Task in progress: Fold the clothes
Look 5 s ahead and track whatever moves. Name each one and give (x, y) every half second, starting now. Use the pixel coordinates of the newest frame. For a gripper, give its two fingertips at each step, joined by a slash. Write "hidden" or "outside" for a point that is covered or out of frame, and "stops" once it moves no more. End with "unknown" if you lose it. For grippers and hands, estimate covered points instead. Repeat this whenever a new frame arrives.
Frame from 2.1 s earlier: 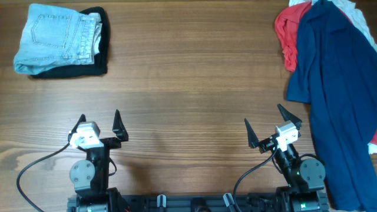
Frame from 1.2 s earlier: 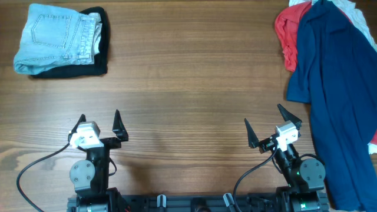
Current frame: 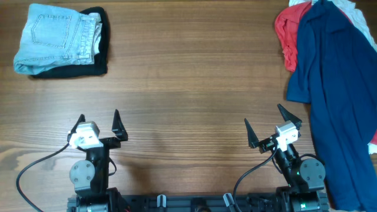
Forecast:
blue polo shirt: (340, 99) (340, 99) (340, 99) (340, 99) (340, 99) (340, 99) (340, 99) (340, 99) (340, 99) (329, 96) (278, 95)
robot's left gripper: (84, 115)/(115, 110) (87, 111)/(119, 109) (81, 84)/(114, 81) (110, 76)/(139, 72) (113, 75)/(142, 72) (113, 74)/(142, 71) (114, 74)/(143, 71) (114, 72)/(143, 69) (116, 73)/(144, 69) (115, 70)/(143, 65) (90, 72)/(118, 62)
robot's right gripper: (247, 119)/(277, 105) (257, 112)/(295, 100) (259, 76)/(299, 58) (235, 53)/(261, 38) (253, 73)/(276, 76) (273, 76)/(294, 81) (279, 71)/(298, 76) (283, 84)/(299, 89) (292, 87)/(293, 87) (266, 49)/(266, 49) (179, 57)/(179, 57)

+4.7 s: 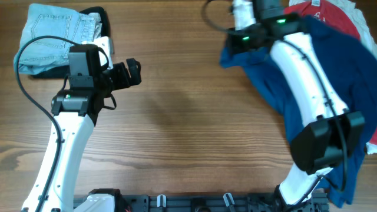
blue polo shirt: (318, 93) (251, 97) (226, 100) (225, 101) (225, 101) (225, 101) (223, 101) (215, 102) (207, 102) (193, 104) (176, 106)
robot's left gripper: (110, 70)/(139, 65) (84, 73)/(112, 62) (80, 73)/(108, 62) (122, 70)/(149, 70) (159, 85)/(182, 94) (158, 87)/(173, 93) (169, 91)/(176, 94) (162, 88)/(176, 94) (160, 86)/(160, 86) (94, 87)/(94, 87) (83, 97)/(83, 96)
robot's right gripper: (225, 44)/(225, 44) (147, 70)/(148, 70) (124, 106)/(141, 82) (205, 50)/(233, 45) (251, 45)/(279, 49) (250, 45)/(278, 50) (250, 43)/(277, 48) (250, 45)/(277, 50) (250, 46)/(277, 50) (243, 79)/(268, 83) (218, 103)/(236, 96)

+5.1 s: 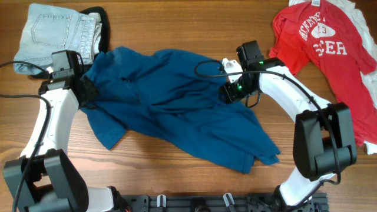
blue polo shirt: (176, 106) (176, 106) (180, 84) (174, 84) (173, 84) (174, 85) (174, 86) (174, 87) (175, 86) (176, 85) (177, 84)
robot's left gripper: (83, 97)/(83, 97) (83, 97)/(83, 97) (85, 100)/(85, 100) (88, 101)/(88, 101) stops
robot's right gripper: (220, 98)/(231, 94) (226, 102)/(227, 101) (239, 21)/(239, 21) (235, 50)/(260, 51) (238, 97)/(258, 103) (245, 109)/(245, 109) (256, 96)/(258, 97) (240, 104)/(263, 110) (248, 114)/(263, 118) (255, 117)/(258, 117) (255, 84)/(256, 84)

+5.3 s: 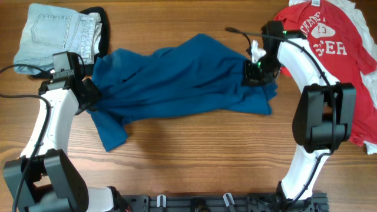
blue polo shirt: (178, 84) (178, 84) (178, 84) (178, 86) (178, 90) (171, 108) (172, 109) (174, 106) stops
robot's left gripper: (88, 100)/(88, 100) (88, 97)/(88, 97) (88, 97)/(89, 97) (89, 98)/(89, 97) (91, 108)/(91, 108) (66, 105)/(66, 105) (90, 91)/(90, 91) (96, 98)/(96, 98) (96, 98)/(96, 98) (96, 98)/(96, 98) (98, 110)/(100, 108)
robot's right gripper: (241, 82)/(244, 83) (224, 70)/(242, 74) (237, 84)/(255, 86) (241, 85)/(242, 85) (260, 103)/(261, 103) (272, 95)/(272, 95) (250, 77)/(250, 77) (233, 67)/(249, 71) (246, 78)/(261, 83) (247, 82)/(252, 84) (252, 69)/(253, 70)

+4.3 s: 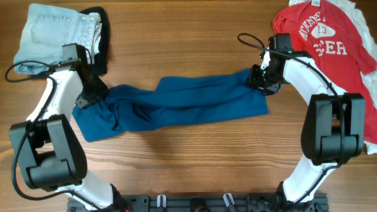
blue polo shirt: (174, 106) (176, 106) (178, 106) (179, 105) (181, 105) (179, 105) (172, 103) (172, 87) (177, 53) (171, 81) (189, 94)
robot's left gripper: (96, 98)/(96, 98) (96, 98)/(96, 98) (87, 120)/(105, 108) (115, 136)/(123, 130) (107, 130)/(119, 121) (106, 131)/(118, 122) (111, 128)/(111, 128) (83, 60)/(83, 60) outside outside (70, 33)/(70, 32)
robot's right gripper: (246, 83)/(255, 86) (250, 80)/(251, 80) (252, 69)/(253, 69) (252, 68)/(253, 68) (252, 68)/(253, 68) (252, 68)/(253, 68) (252, 68)/(253, 68) (276, 42)/(277, 42) outside outside (316, 39)/(316, 40)

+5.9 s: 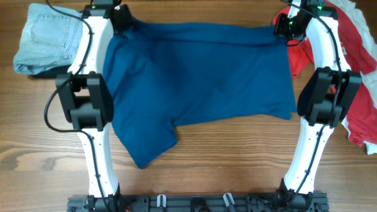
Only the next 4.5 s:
blue polo shirt: (188, 79) (187, 81) (186, 89) stops
folded light blue jeans: (57, 39) (57, 39) (57, 39) (57, 39) (57, 39) (57, 39) (56, 39) (50, 36) (45, 32) (42, 31)
folded black garment: (72, 44) (72, 44) (72, 44) (72, 44) (72, 44) (72, 44) (71, 44) (66, 41) (60, 39) (58, 38)
robot's left gripper: (123, 21)/(124, 21) (101, 31)/(102, 31) (111, 68)/(111, 68) (105, 81)/(107, 80) (88, 83)/(114, 71) (69, 46)/(95, 34) (77, 51)/(101, 43) (66, 45)/(90, 38) (62, 45)/(86, 38) (72, 64)/(102, 53)
robot's right gripper: (275, 32)/(276, 33) (284, 36)/(284, 36) (287, 45)/(288, 45) (283, 69)/(286, 70) (281, 54)/(299, 59) (280, 45)/(298, 50) (278, 47)/(297, 53) stops

